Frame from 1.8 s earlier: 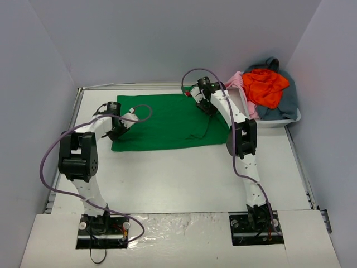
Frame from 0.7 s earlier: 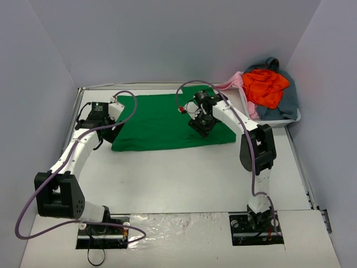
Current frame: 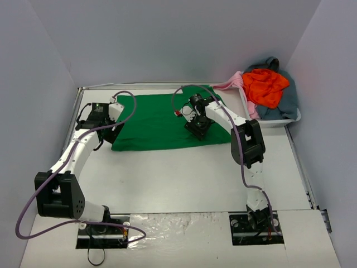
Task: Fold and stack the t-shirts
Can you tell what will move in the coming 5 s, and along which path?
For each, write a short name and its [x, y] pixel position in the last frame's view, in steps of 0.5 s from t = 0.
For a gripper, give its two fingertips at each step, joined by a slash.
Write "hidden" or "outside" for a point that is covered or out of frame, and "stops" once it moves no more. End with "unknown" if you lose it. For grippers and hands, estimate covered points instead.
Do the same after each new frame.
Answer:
left gripper: [112, 143]/[119, 133] [113, 146]/[120, 135] [113, 147]/[120, 136] [113, 148]/[120, 137] [113, 150]/[120, 138] [113, 151]/[121, 139] stops
right gripper: [187, 128]/[201, 140] [190, 128]/[202, 137] [190, 128]/[200, 135] [190, 127]/[197, 133] [190, 127]/[195, 130] [187, 130]/[191, 132] [187, 130]/[190, 131] [186, 130]/[189, 131] [192, 132]/[195, 132] stops

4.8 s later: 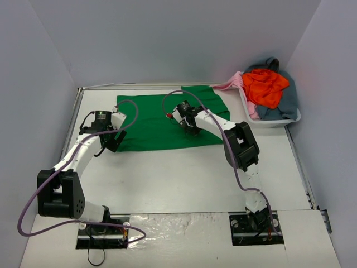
left gripper: [114, 152]/[122, 140] [114, 153]/[122, 141] [114, 154]/[122, 141] [114, 152]/[119, 145] [113, 150]/[116, 149] [115, 151]/[118, 150] [115, 152]/[118, 151] [115, 152]/[118, 152] [115, 154]/[118, 154] [114, 159]/[116, 158] [115, 153]/[117, 152]
right gripper: [195, 135]/[198, 135] [191, 128]/[194, 128] [187, 123]/[191, 123] [203, 125]/[207, 125] [218, 127]/[221, 127] [221, 132]/[225, 132] [223, 136]/[226, 135] [224, 139]/[227, 138] [224, 140]/[228, 139] [227, 142]/[230, 142] [227, 143]/[230, 143]

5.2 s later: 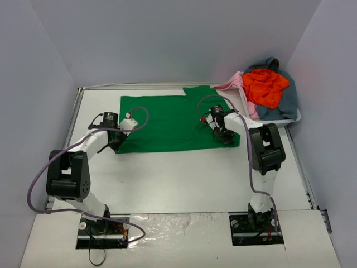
green t-shirt: [177, 121] [177, 121] [177, 121] [178, 122] [179, 126] [179, 131] [180, 138] [180, 142] stops
left gripper: [115, 152]/[118, 151] [118, 150]/[120, 150] [120, 149]/[122, 148] [122, 151]/[124, 150] [123, 155]/[126, 155] [122, 161]/[125, 160] [122, 166]/[124, 166] [121, 166]/[124, 165] [121, 156]/[127, 152] [123, 136]/[138, 122] [122, 112]/[129, 100]
right gripper: [227, 143]/[230, 143] [227, 143]/[230, 143] [227, 143]/[230, 143] [228, 145]/[232, 145] [230, 150]/[233, 149] [230, 157]/[234, 156] [232, 165]/[235, 163] [231, 166]/[234, 165] [226, 157]/[229, 155] [221, 133]/[226, 131] [223, 112]/[227, 110]

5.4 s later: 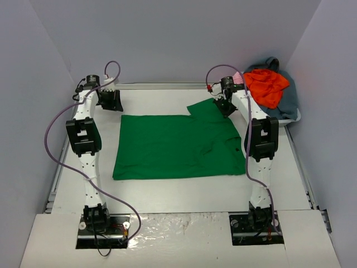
left gripper: [120, 111]/[123, 109] [122, 115]/[127, 113] [122, 118]/[126, 116] [122, 119]/[124, 118] stops
right gripper: [225, 117]/[228, 116] [225, 118]/[228, 117] [225, 118]/[228, 117] [224, 114]/[227, 115] [218, 96]/[223, 106] [217, 106]/[219, 110] [211, 103]/[217, 106] [210, 100]/[216, 103] [211, 100]/[215, 103] stops

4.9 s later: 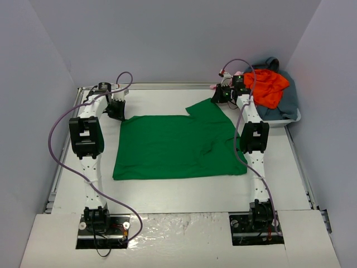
green t-shirt: [181, 143] [181, 143] [181, 143] [181, 142] [181, 142] [181, 143] [181, 145] [180, 147] [180, 151] [180, 154] [180, 155]
left gripper: [123, 121]/[125, 120] [123, 120]/[125, 119] [122, 116]/[124, 115] [122, 115]/[124, 114] [121, 116]/[124, 114] [121, 118]/[124, 117] [121, 123]/[123, 121] [119, 127]/[121, 126] [117, 132]/[120, 131] [117, 138]/[119, 136] [117, 140]/[119, 139]
right gripper: [211, 101]/[213, 103] [211, 100]/[213, 102] [212, 100]/[213, 102] [213, 97]/[214, 99] [215, 98]/[216, 100] [217, 102]/[218, 104] [219, 107]/[221, 109] [222, 112]/[224, 114] [224, 119]/[226, 121] [225, 127]/[228, 129] [226, 133]/[228, 134]

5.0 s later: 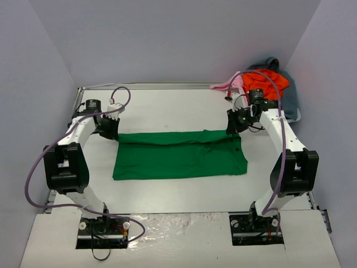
left gripper: [117, 140]/[119, 139] [117, 144]/[119, 143] [118, 149]/[120, 148] [115, 152]/[120, 144] [109, 148]/[117, 134] [107, 143]/[114, 127] stops
right gripper: [226, 133]/[228, 134] [226, 139]/[228, 141] [226, 147]/[228, 148] [224, 151]/[231, 149] [223, 141]/[233, 138] [212, 141]/[220, 137] [208, 140]/[216, 138] [207, 140]/[214, 137] [208, 139]/[213, 137] [207, 139]/[212, 137] [205, 140]/[210, 138]

